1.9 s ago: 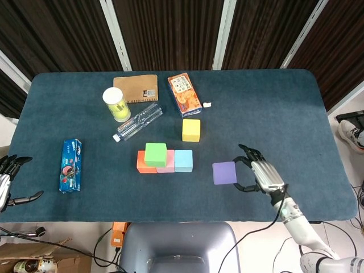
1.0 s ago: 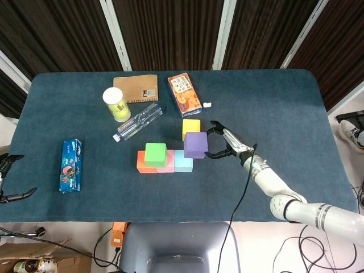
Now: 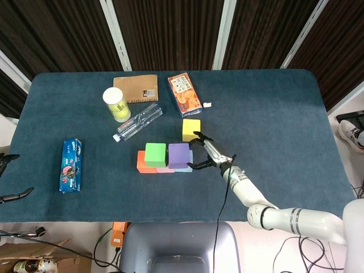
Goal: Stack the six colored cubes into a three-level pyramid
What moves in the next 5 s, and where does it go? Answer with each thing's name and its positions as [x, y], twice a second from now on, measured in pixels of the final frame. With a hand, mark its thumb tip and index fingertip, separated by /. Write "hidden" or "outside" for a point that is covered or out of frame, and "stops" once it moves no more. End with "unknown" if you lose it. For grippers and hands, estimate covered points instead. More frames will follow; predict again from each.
left robot hand: [34, 188]/[19, 155] [32, 188]/[18, 156] [31, 189]/[17, 156] [30, 189]/[16, 156] [29, 189]/[15, 156] [29, 189]/[14, 156] [28, 189]/[14, 156] [26, 189]/[11, 156] [23, 187]/[7, 155] [22, 185]/[4, 152] [20, 185]/[3, 152]
right robot hand: [188, 163]/[189, 143] [188, 161]/[189, 142] [185, 161]/[187, 142] [184, 161]/[186, 142] [183, 162]/[185, 143] [183, 161]/[184, 140] [184, 162]/[185, 137] [193, 162]/[193, 133] [205, 157]/[205, 136] [208, 150]/[203, 148] [200, 153]/[195, 154]

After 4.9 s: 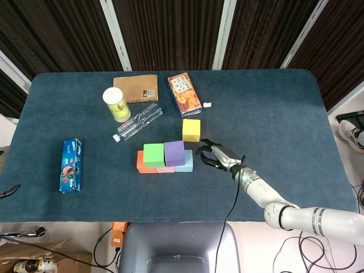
left robot hand: [20, 185]/[3, 152] [19, 186]/[2, 153] [18, 186]/[1, 153] [18, 187]/[1, 154] [18, 187]/[1, 154] [16, 187]/[0, 154] [10, 186]/[0, 154] [5, 185]/[0, 154] [1, 184]/[0, 152] outside outside
right robot hand: [201, 152]/[196, 154] [196, 155]/[190, 156] [192, 157]/[187, 158] [189, 159]/[184, 159] [189, 161]/[183, 159] [197, 163]/[190, 157] [222, 147]/[224, 130] [221, 133]/[227, 112] [202, 137]/[209, 114] [195, 139]/[201, 118] [194, 138]/[199, 119]

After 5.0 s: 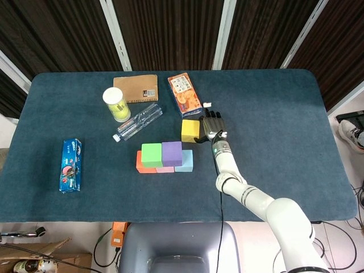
yellow cube: [191, 131] [190, 131] [190, 131] [191, 128] [191, 124] [183, 125] [168, 135] [164, 143] [163, 146] stops
right robot hand: [194, 138]/[199, 119] [196, 140]/[198, 119] [193, 140]/[196, 120] [194, 137]/[197, 117] [195, 133]/[198, 111] [187, 135]/[190, 112] [173, 144]/[175, 121] [168, 151]/[169, 128] [167, 155]/[168, 131] stops

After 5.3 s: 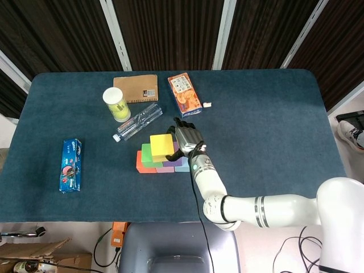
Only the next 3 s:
left robot hand: outside outside outside outside outside [7, 217]/[0, 182] [20, 225]/[2, 189]
right robot hand: [166, 156]/[167, 133] [165, 156]/[166, 132] [165, 157]/[166, 128] [178, 159]/[177, 123] [214, 163]/[211, 124] [297, 193]/[300, 158] [308, 204]/[319, 170]

